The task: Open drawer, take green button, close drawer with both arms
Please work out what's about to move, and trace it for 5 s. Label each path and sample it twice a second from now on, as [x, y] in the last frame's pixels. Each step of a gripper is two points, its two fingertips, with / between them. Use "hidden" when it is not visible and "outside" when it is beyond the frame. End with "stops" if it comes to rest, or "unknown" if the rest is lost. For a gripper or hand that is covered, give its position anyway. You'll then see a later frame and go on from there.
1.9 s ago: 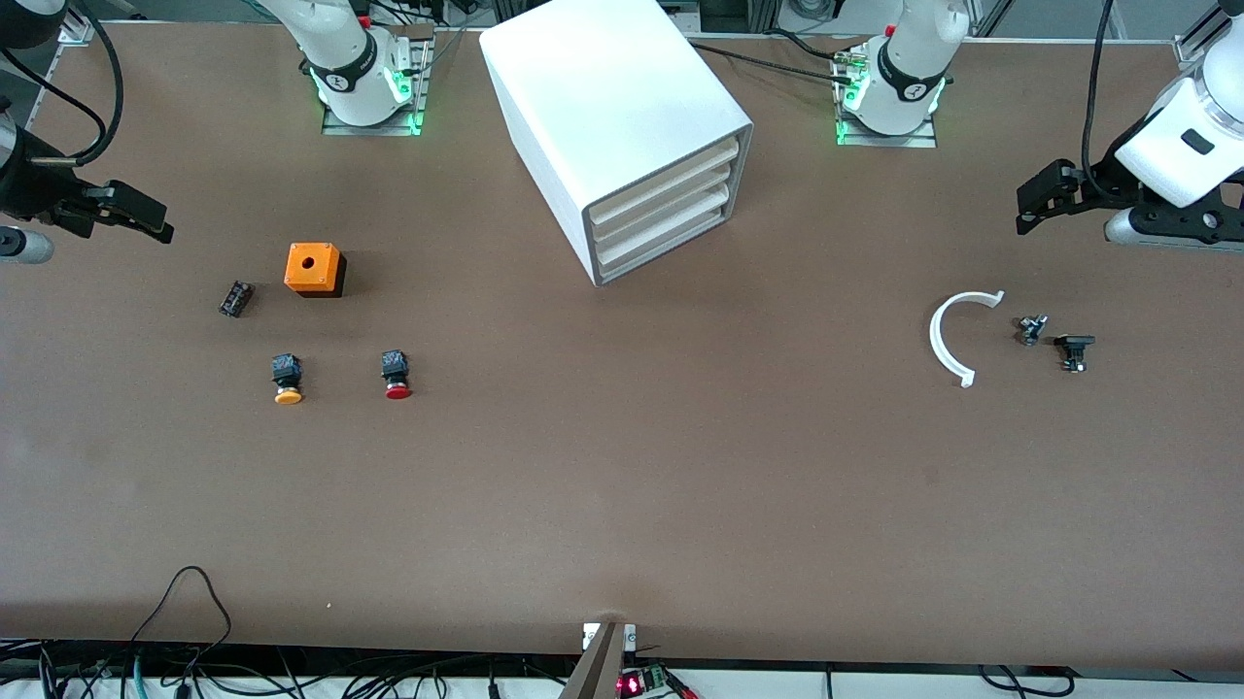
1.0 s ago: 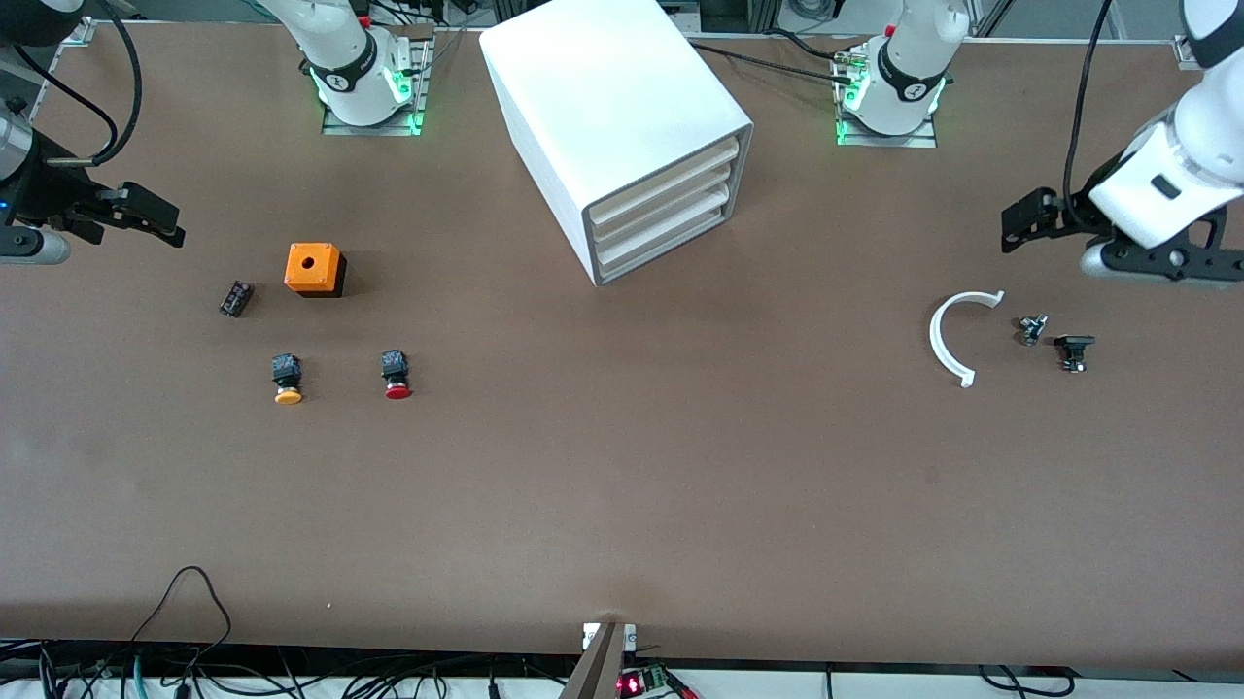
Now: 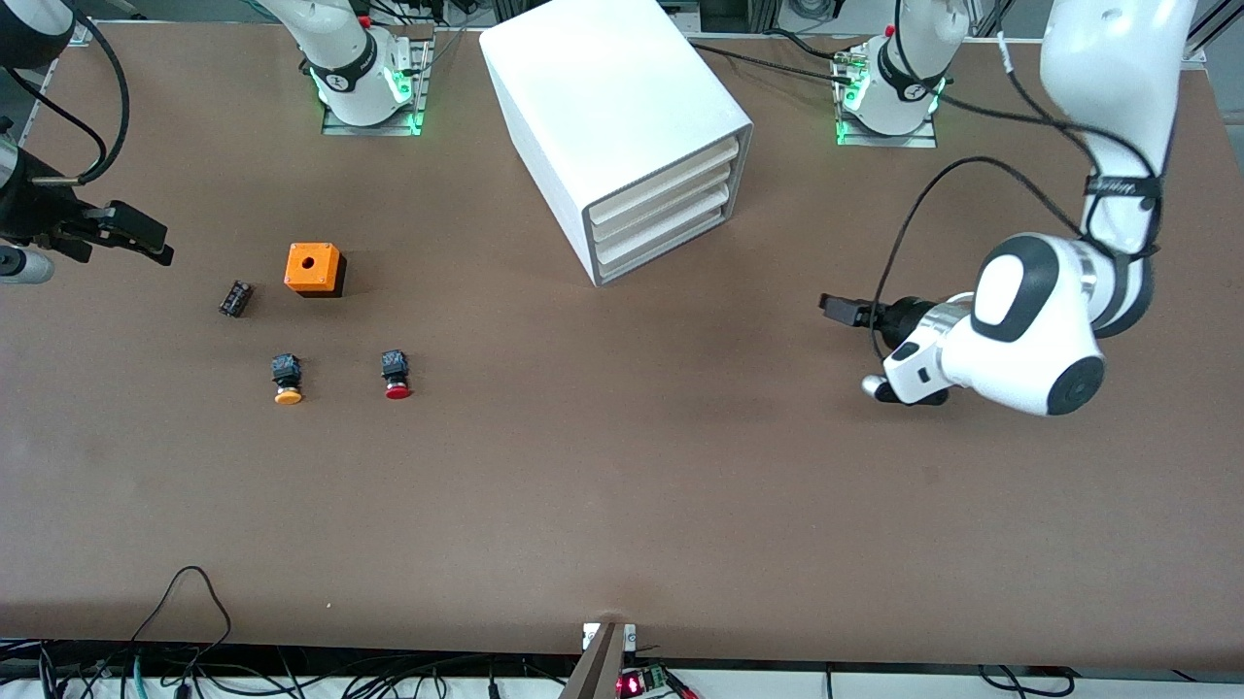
white drawer: [624, 186] [624, 186] [624, 186] [624, 186] [655, 217] [693, 262] stops
green button: hidden hidden hidden hidden [653, 229] [684, 266] hidden hidden hidden [688, 272] [688, 272]
robot's left gripper: [821, 299]/[866, 305] [739, 278]/[766, 282] [675, 223]/[698, 235] [676, 203]/[699, 218] [693, 227]/[700, 232] [753, 289]/[758, 293] [829, 352]/[858, 368] [994, 307]/[1049, 338] [1038, 256]/[1117, 269] [1012, 258]/[1090, 267] [1015, 257]/[1093, 264]
robot's right gripper: [92, 255]/[167, 258] [99, 263]/[176, 258] [97, 268]/[175, 261] [104, 288]/[185, 276] [190, 352]/[267, 329] [309, 392]/[377, 362] [478, 377]/[530, 337] [619, 324]/[656, 276] [677, 323]/[695, 272] [664, 300]/[672, 250] [661, 302]/[667, 252]

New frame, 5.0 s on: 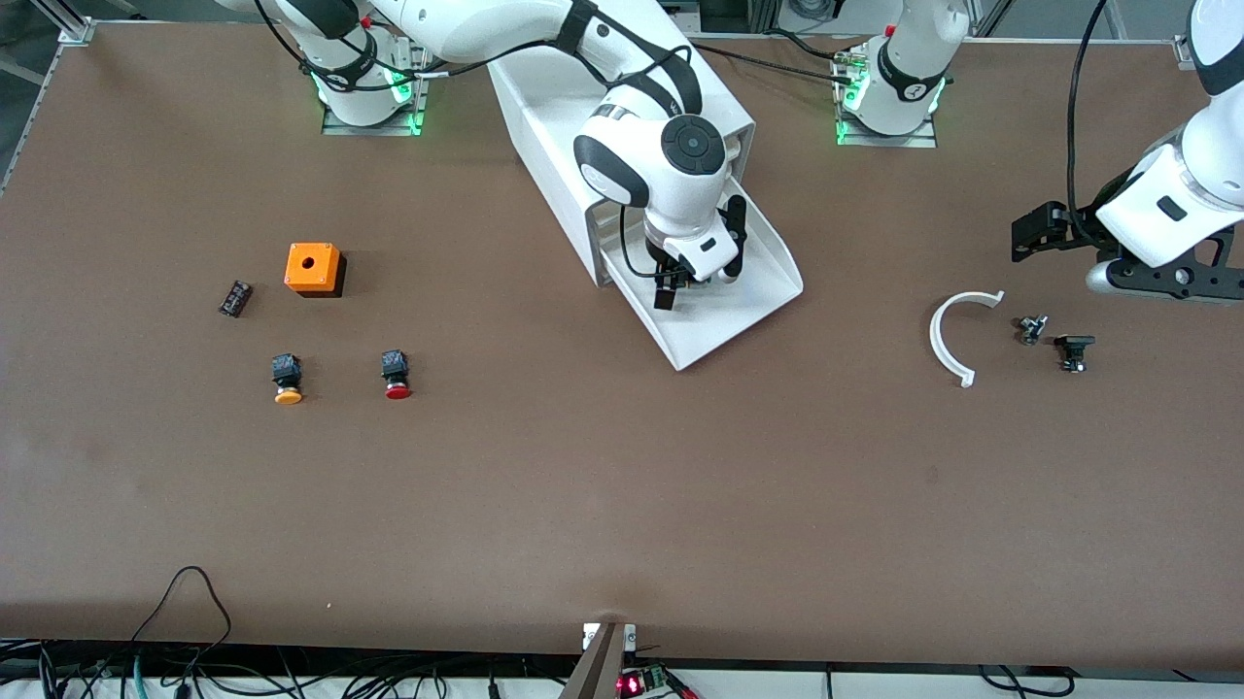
white drawer: [698, 268] [698, 268] [698, 268] [698, 268] [698, 268] [698, 268] [698, 268] [698, 268] [698, 268] [692, 262] [645, 209]
green button: [688, 272] [688, 272] [688, 272] [688, 272] [688, 272] [679, 282] [599, 338] [474, 390] [474, 370] [476, 360] [476, 359]
robot's left gripper: [1016, 255]/[1094, 262] [1018, 251]/[1096, 258] [1016, 254]/[1094, 261] [1014, 255]/[1092, 262] [1013, 256]/[1090, 263] [1013, 258]/[1090, 265] [1004, 268]/[1081, 276] [921, 354]/[985, 360] [804, 365]/[855, 359] [735, 336]/[780, 322] [677, 282]/[720, 266]
robot's right gripper: [660, 302]/[666, 252] [667, 297]/[671, 249] [666, 296]/[670, 248] [663, 297]/[665, 259] [665, 292]/[665, 272] [669, 288]/[671, 267] [557, 345]/[575, 325] [441, 375]/[464, 361] [448, 362]/[471, 354] [451, 345]/[472, 338] [445, 346]/[481, 336]

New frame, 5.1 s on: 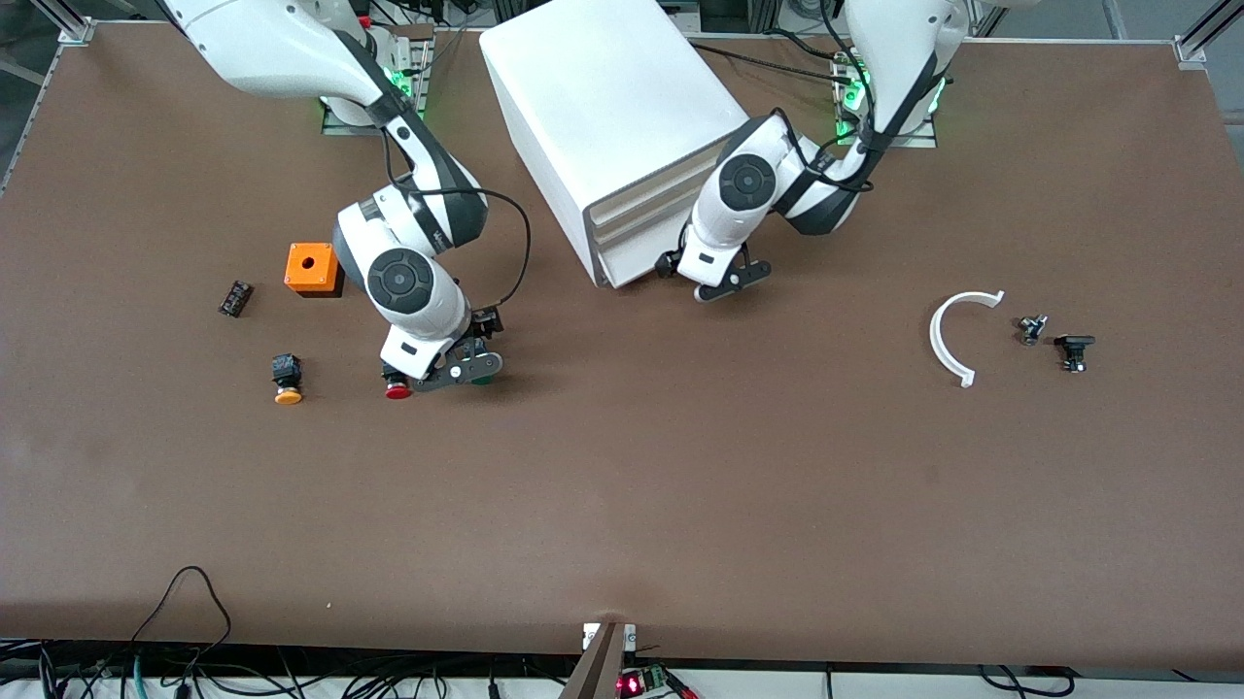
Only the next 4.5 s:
robot's left gripper: [669, 271]/[712, 254] [656, 251]/[700, 235] [680, 294]/[722, 271] [853, 342]/[903, 317] [994, 231]/[1068, 217] [995, 251]/[1069, 236] [997, 246]/[1076, 241] [1024, 252]/[1101, 244] stops
robot's right gripper: [440, 346]/[483, 335] [401, 334]/[464, 324] [276, 324]/[348, 328] [128, 297]/[201, 314] [95, 257]/[168, 268] [93, 250]/[168, 256] stops

